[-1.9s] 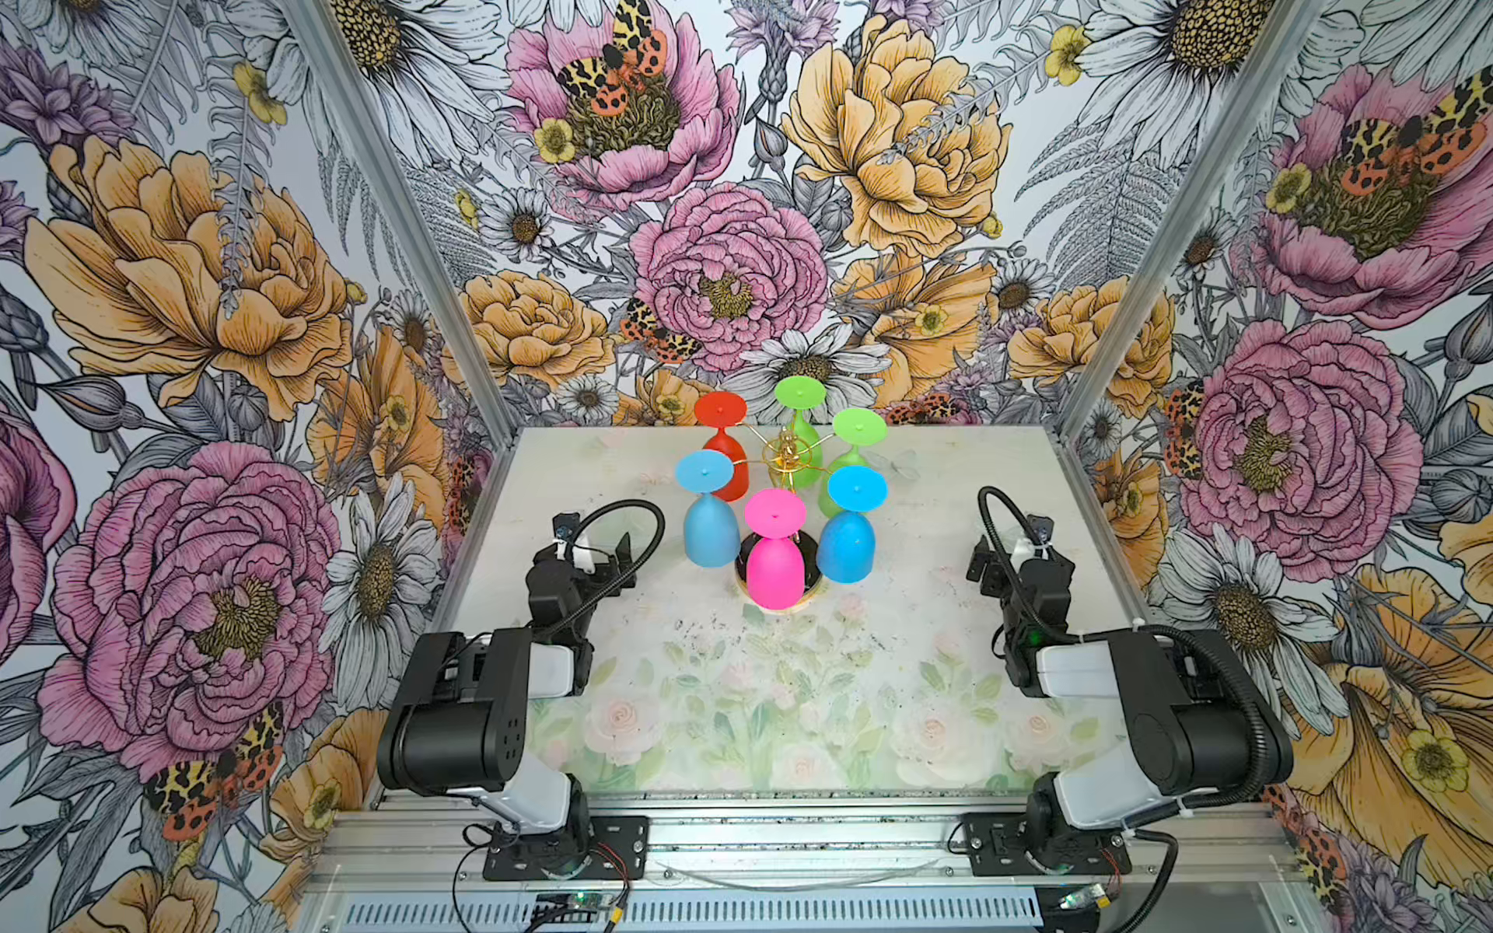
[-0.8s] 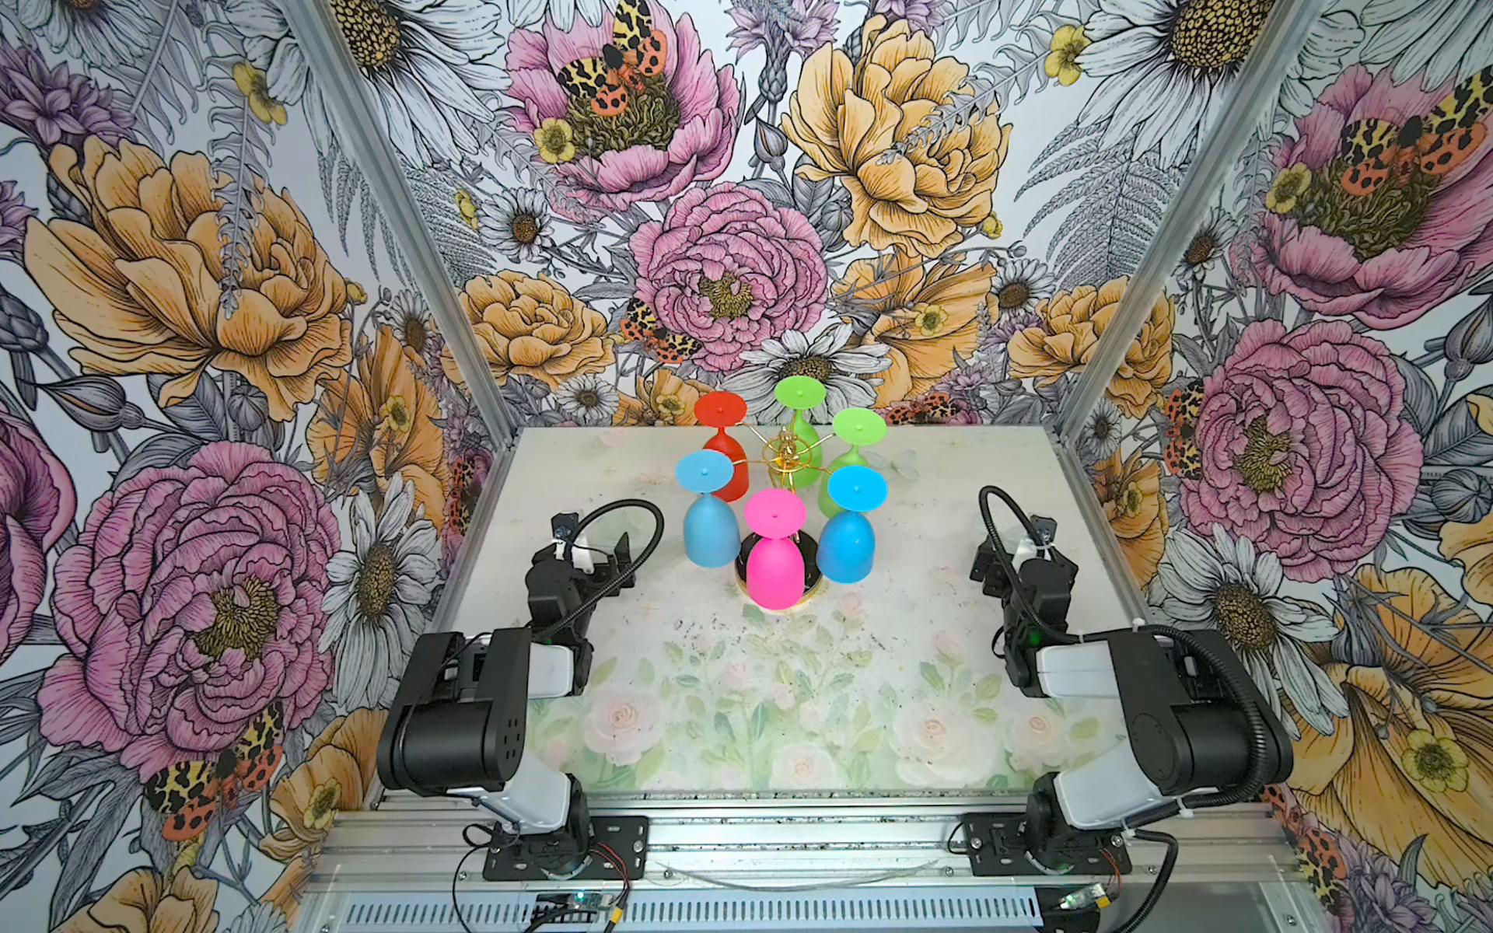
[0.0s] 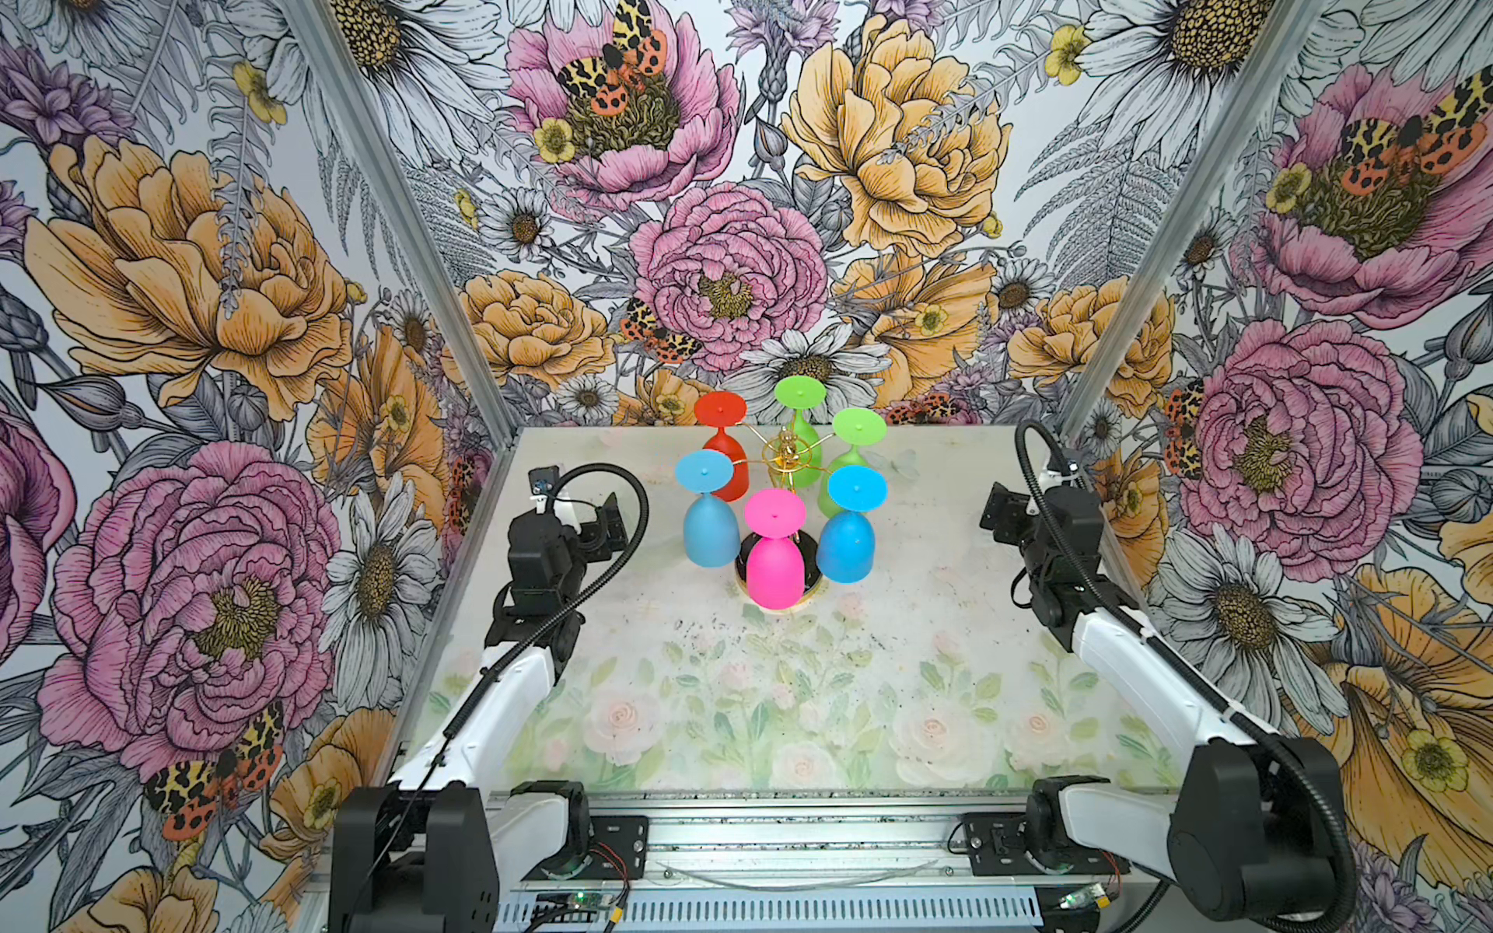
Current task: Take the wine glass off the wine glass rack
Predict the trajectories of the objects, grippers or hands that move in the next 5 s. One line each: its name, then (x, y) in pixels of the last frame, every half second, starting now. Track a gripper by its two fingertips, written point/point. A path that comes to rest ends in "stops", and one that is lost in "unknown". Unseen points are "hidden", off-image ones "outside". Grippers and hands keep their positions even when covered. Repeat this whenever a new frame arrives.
bright blue plastic wine glass: (851, 525) (851, 525) (851, 525) (851, 525) (851, 525) (850, 525) (856, 513) (855, 510) (850, 502) (842, 495) (831, 498)
robot's left gripper: (550, 505)/(614, 498) (560, 505)/(626, 501) (572, 511)/(638, 512) stops
robot's right gripper: (997, 486)/(1056, 499) (954, 471)/(981, 482) (897, 487)/(914, 498) (881, 494)/(894, 503) (875, 487)/(885, 494) (873, 488)/(879, 493) (873, 481)/(874, 481) (870, 482)/(871, 482) (869, 470)/(869, 471) (863, 464)/(864, 465) (846, 465)/(847, 466)

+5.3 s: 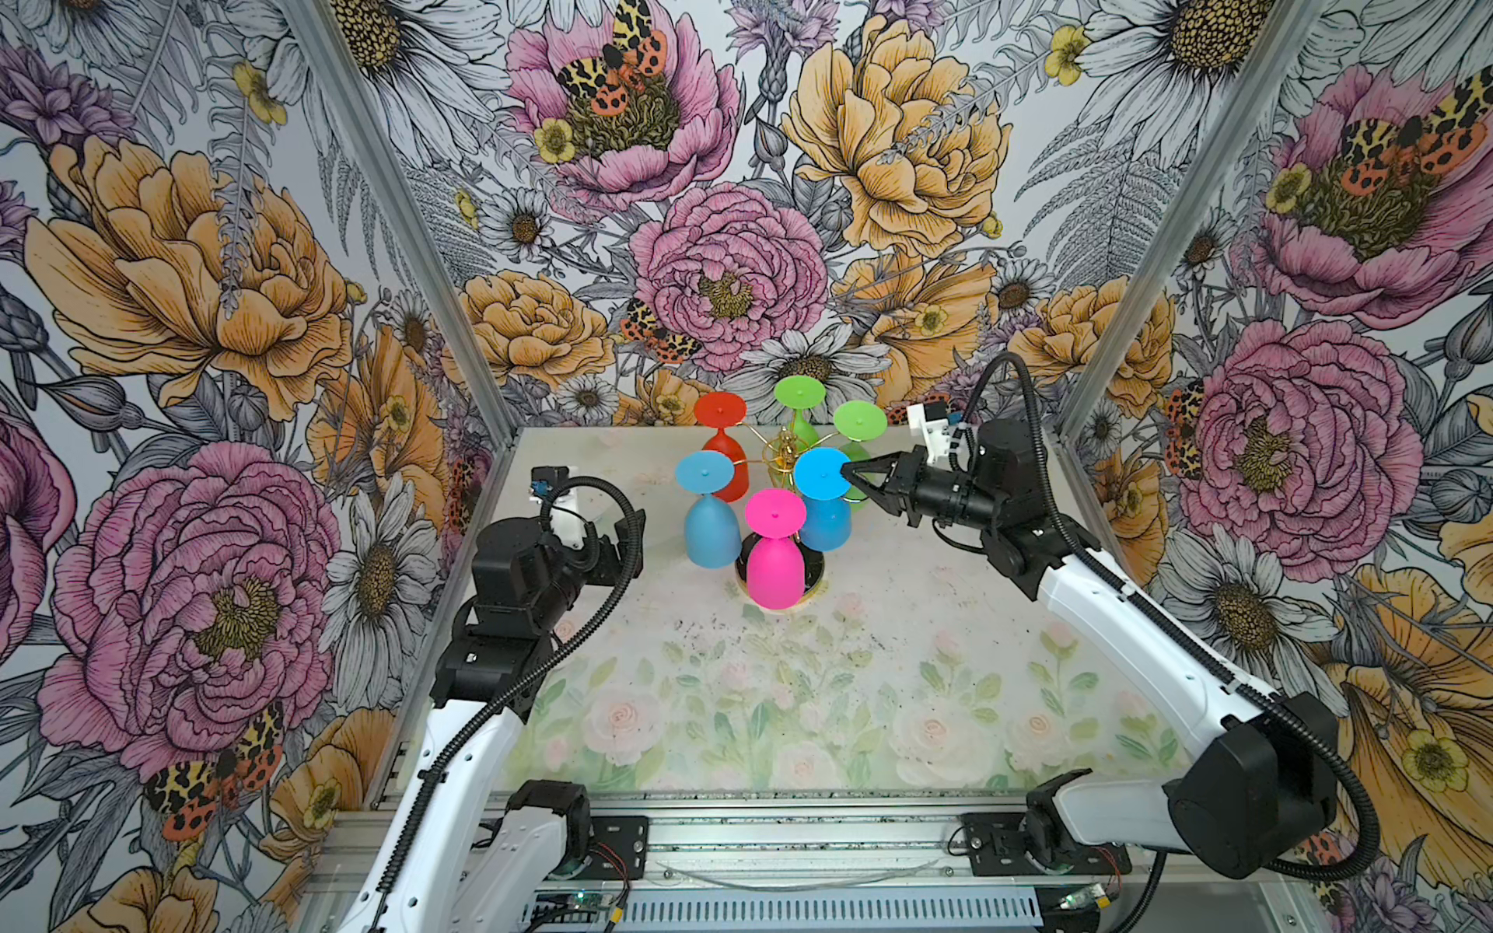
bright blue plastic wine glass: (824, 499) (820, 548) (817, 597) (813, 635) (813, 627) (819, 619) (823, 627) (841, 645) (848, 642) (842, 623) (837, 617)
robot's left gripper: (577, 512)/(643, 515) (601, 517)/(660, 523) (710, 571)/(749, 582) (781, 613)/(804, 616) (799, 621)/(809, 624) (807, 630)/(811, 632) (811, 633)/(812, 633) (828, 671)/(829, 673) (848, 716)/(849, 719) (829, 699)/(829, 702) (804, 691)/(804, 694)
robot's right gripper: (843, 469)/(844, 470) (852, 501)/(852, 501) (860, 576)/(860, 577) (826, 626)/(826, 625) (828, 613)/(828, 612) (835, 609)/(836, 609) (838, 608)/(839, 607) (882, 562)/(897, 558) (892, 555)/(917, 571) (882, 545)/(905, 560) (872, 547)/(890, 557)

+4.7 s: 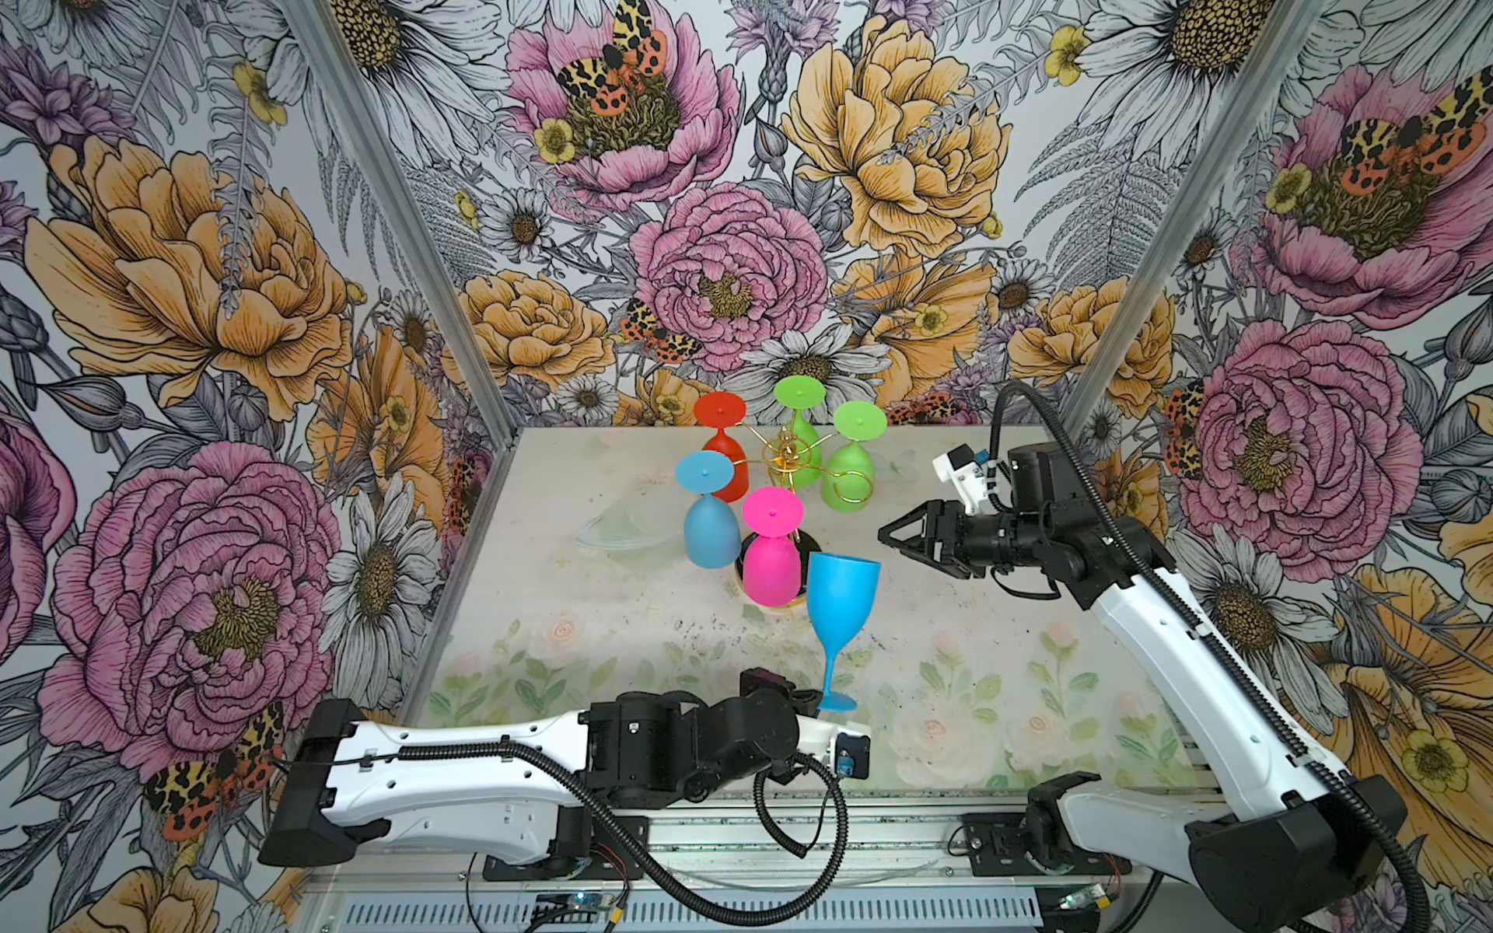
bright blue plastic wine glass: (840, 616) (835, 618) (837, 616) (841, 619) (852, 617) (904, 603) (939, 521) (922, 457) (904, 453) (889, 459) (887, 458)
robot's left gripper: (818, 694)/(818, 698) (798, 688)/(798, 691) (790, 678)/(789, 681) (790, 673)/(789, 675) (800, 660)/(778, 689) (803, 621)/(818, 685) (709, 583)/(769, 629) (678, 597)/(742, 632) (678, 599)/(741, 634) (683, 603)/(746, 640) (683, 608)/(745, 646)
robot's right gripper: (880, 535)/(900, 548) (867, 563)/(884, 570) (863, 583)/(876, 588) (868, 596)/(873, 598) (878, 600)/(879, 601) (939, 600)/(941, 601) (980, 505)/(981, 505) (957, 436)/(958, 436) (930, 439)/(931, 439) (917, 443)/(919, 444) (909, 446)/(918, 447)

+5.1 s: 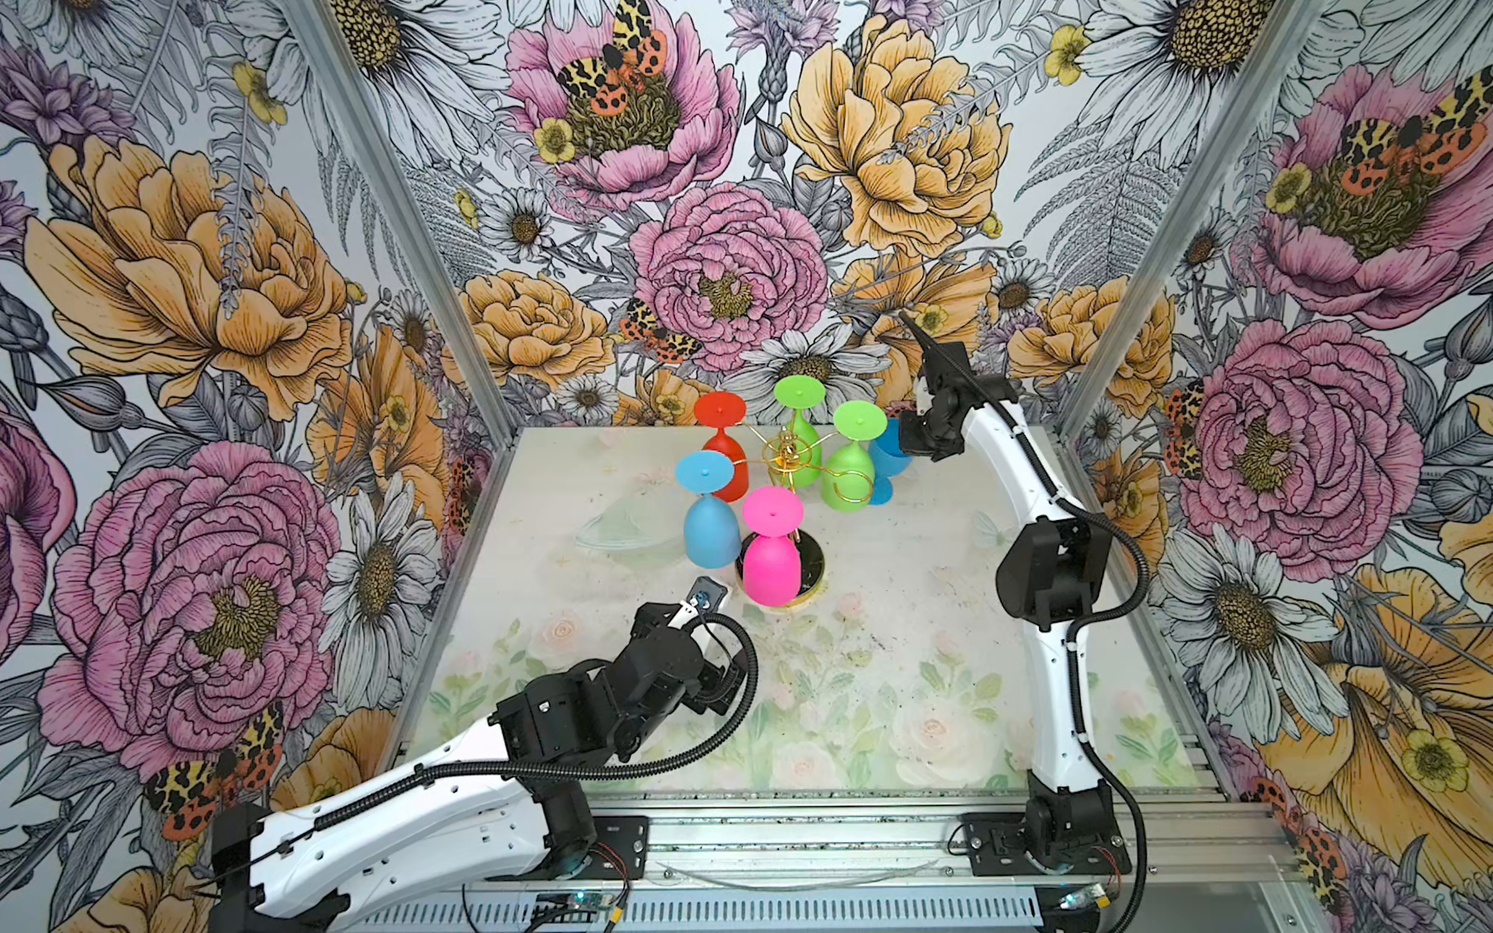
robot's right gripper: (908, 446)/(917, 447) (900, 440)/(921, 442) (906, 391)/(940, 400) (902, 383)/(930, 400) (876, 410)/(895, 424) (871, 405)/(883, 415) (867, 413)/(878, 422) (869, 415)/(872, 419) (869, 406)/(870, 407) (867, 414)/(868, 414) (851, 420)/(852, 420)

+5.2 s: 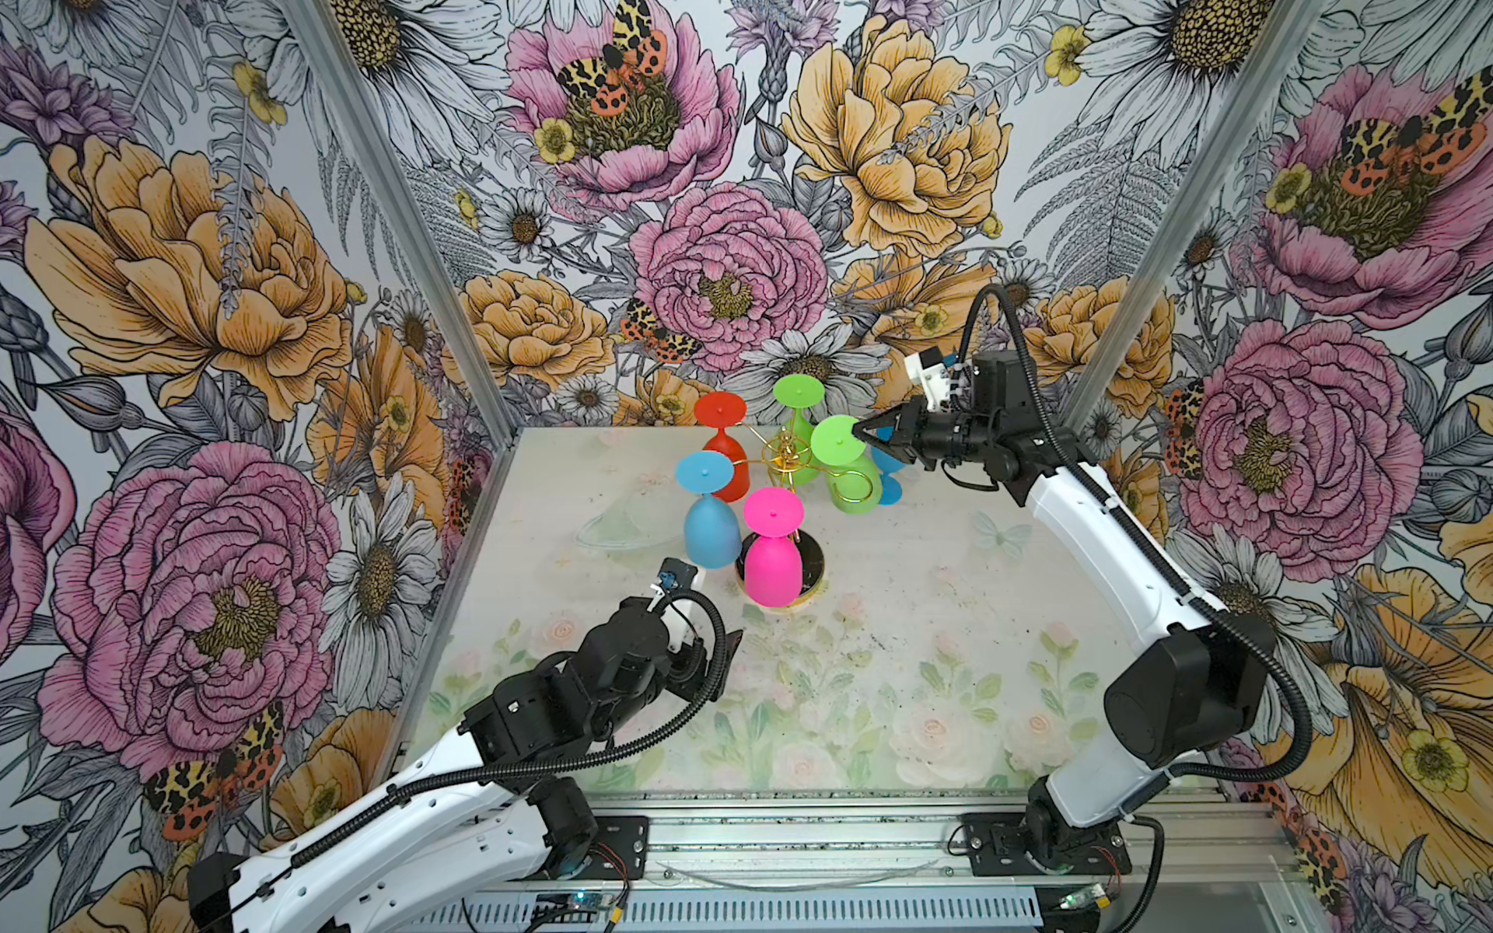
light green plastic wine glass: (847, 464) (850, 514) (854, 563) (852, 595) (842, 602) (835, 592) (831, 582) (836, 586) (855, 619) (861, 637) (846, 617)
robot's left gripper: (676, 604)/(740, 635) (719, 605)/(774, 642) (774, 600)/(809, 620) (815, 600)/(832, 605) (799, 593)/(818, 597) (809, 598)/(824, 601) (821, 598)/(824, 599) (831, 600)/(832, 601) (840, 647)/(841, 648) (840, 709)/(841, 713) (813, 688)/(813, 691)
robot's right gripper: (855, 429)/(856, 429) (903, 451)/(904, 452) (897, 545)/(897, 545) (858, 585)/(859, 585) (856, 584)/(857, 584) (851, 575)/(852, 575) (849, 567)/(849, 567) (854, 572)/(863, 564) (897, 543)/(919, 554) (911, 542)/(933, 559) (901, 538)/(922, 553)

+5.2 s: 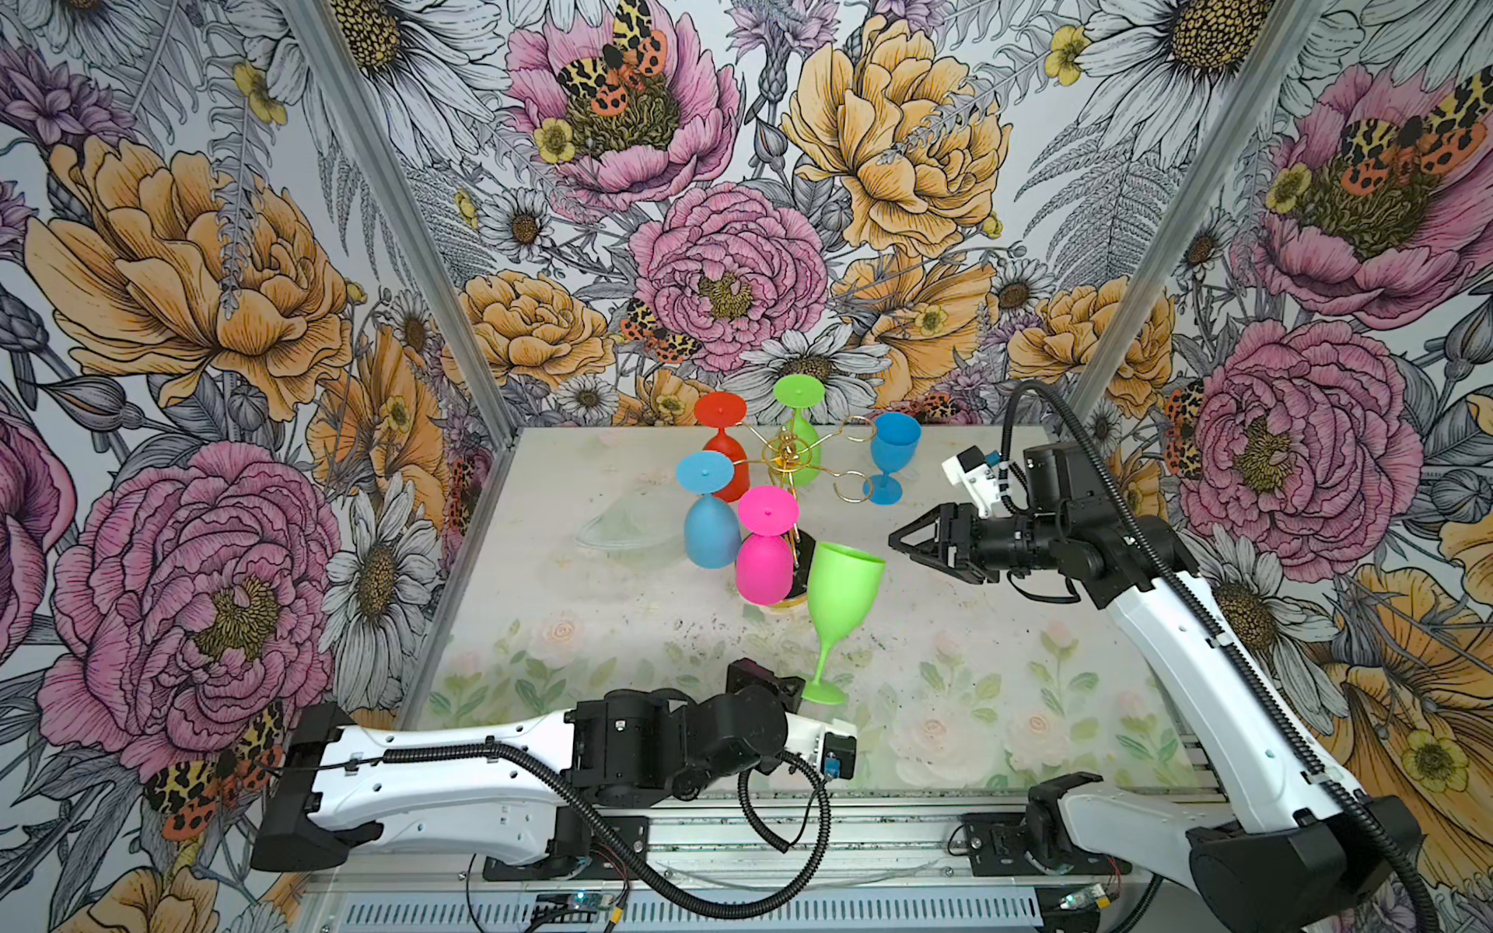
light green plastic wine glass: (840, 609) (841, 610) (843, 610) (850, 611) (851, 613) (885, 589) (948, 531) (969, 488) (962, 474) (952, 465) (942, 457)
robot's left gripper: (801, 681)/(800, 684) (787, 675)/(786, 677) (788, 664)/(787, 666) (791, 661)/(790, 663) (785, 656)/(775, 672) (786, 653)/(772, 700) (746, 605)/(789, 662) (686, 583)/(749, 621) (665, 585)/(731, 617) (654, 587)/(720, 618) (649, 588)/(715, 619)
robot's right gripper: (892, 540)/(912, 553) (871, 555)/(888, 564) (874, 570)/(888, 576) (879, 580)/(882, 581) (882, 588)/(883, 589) (917, 570)/(918, 570) (994, 515)/(995, 515) (1007, 470)/(1008, 471) (988, 441)/(990, 441) (978, 434)/(978, 434) (970, 438)/(971, 438)

